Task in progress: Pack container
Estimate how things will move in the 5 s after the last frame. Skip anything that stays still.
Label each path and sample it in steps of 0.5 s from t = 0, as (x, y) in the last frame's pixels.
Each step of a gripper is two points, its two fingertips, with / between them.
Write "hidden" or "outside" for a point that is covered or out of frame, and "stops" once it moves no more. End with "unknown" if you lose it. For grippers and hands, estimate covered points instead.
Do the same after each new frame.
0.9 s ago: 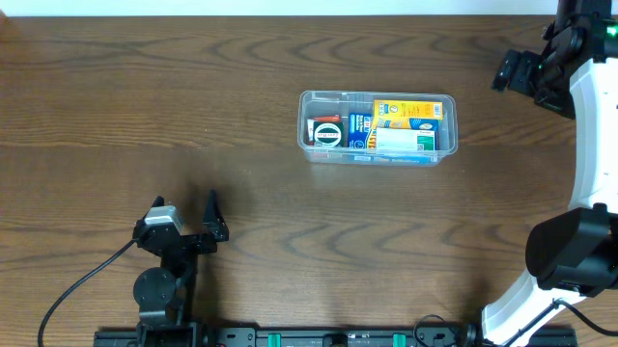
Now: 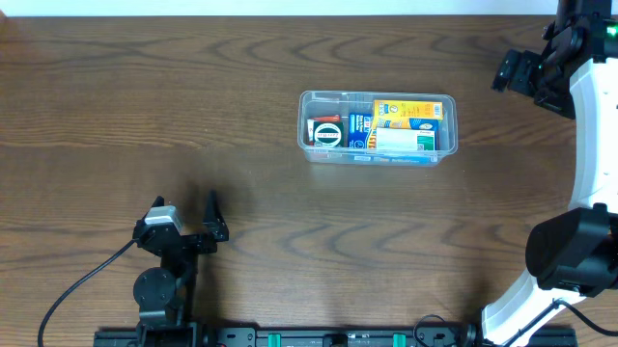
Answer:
robot's right gripper: (500, 86)/(551, 105) (500, 85)/(551, 105) (505, 34)/(572, 50) (508, 57)/(577, 65) (475, 172)/(535, 171) (460, 183)/(516, 181) (450, 192)/(503, 191) stops

